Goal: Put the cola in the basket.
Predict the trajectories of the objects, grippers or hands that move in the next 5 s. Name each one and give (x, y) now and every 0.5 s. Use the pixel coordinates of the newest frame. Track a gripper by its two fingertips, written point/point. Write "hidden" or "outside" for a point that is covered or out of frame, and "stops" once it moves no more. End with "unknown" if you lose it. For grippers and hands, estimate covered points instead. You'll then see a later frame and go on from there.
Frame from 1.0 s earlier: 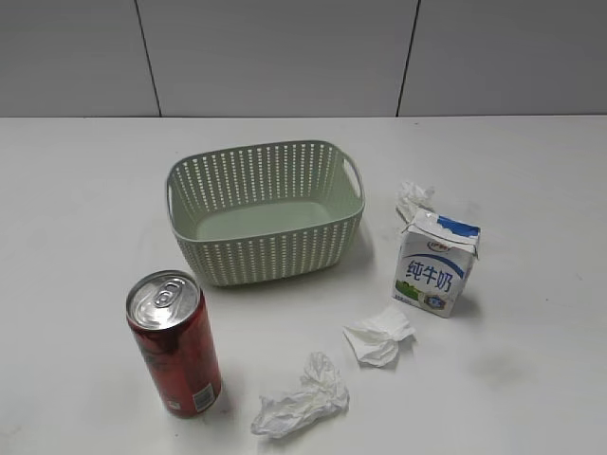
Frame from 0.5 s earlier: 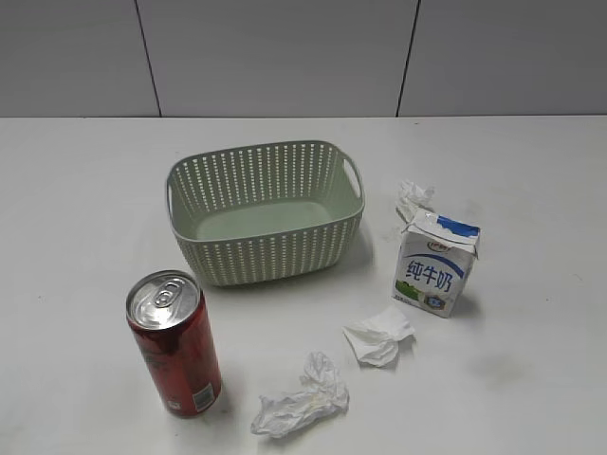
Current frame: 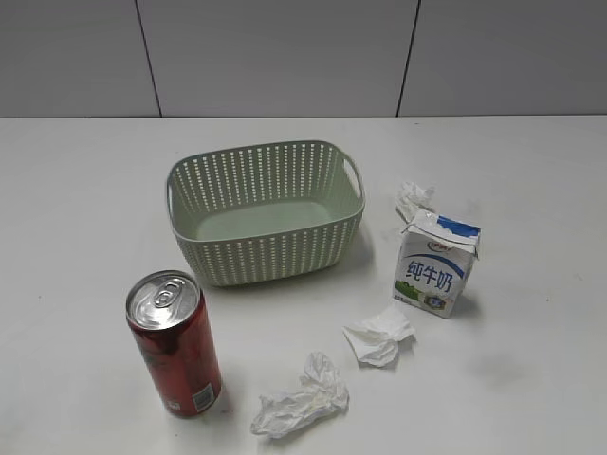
red cola can: (175, 344) (175, 344) (175, 344) (175, 344) (175, 344) (176, 344) (176, 345) (177, 339) (177, 317) (177, 295) (203, 261)
robot's left gripper: outside outside outside outside (72, 225)/(107, 277) (142, 293)/(172, 346) (162, 295)/(193, 345) (173, 310)/(203, 356) (177, 311)/(206, 353) (170, 265)/(197, 308) (206, 122)/(237, 161)

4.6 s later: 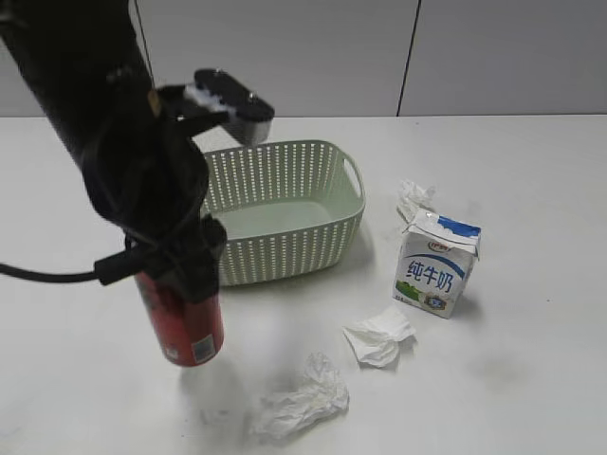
red cola can: (177, 292) (207, 256) (236, 221) (265, 185) (288, 184) stops
robot's left gripper: (175, 246)/(203, 288) (215, 114)/(247, 152) (241, 118)/(271, 149) (263, 158)/(291, 185) (280, 162)/(311, 186) (279, 123)/(318, 152) (240, 41)/(282, 62) outside outside outside outside

